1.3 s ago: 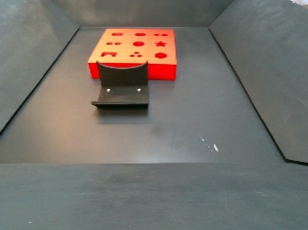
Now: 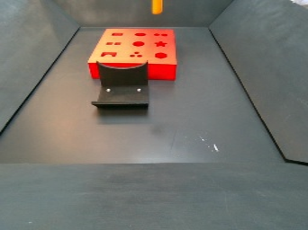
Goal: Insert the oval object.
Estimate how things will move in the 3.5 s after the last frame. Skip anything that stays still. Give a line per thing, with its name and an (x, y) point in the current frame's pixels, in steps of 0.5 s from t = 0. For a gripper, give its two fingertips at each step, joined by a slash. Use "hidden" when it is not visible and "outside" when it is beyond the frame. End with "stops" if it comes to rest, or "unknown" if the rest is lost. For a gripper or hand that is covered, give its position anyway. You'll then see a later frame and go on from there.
orange oval peg: (157, 1) (152, 8) (147, 14) (142, 12) (141, 13) (138, 16) (141, 19) (140, 28)
robot gripper: outside outside (150, 11)/(144, 8) (144, 8)/(141, 5) (142, 10)/(141, 7) (138, 13)/(138, 10) (141, 16)/(141, 13) (140, 24)/(141, 21)

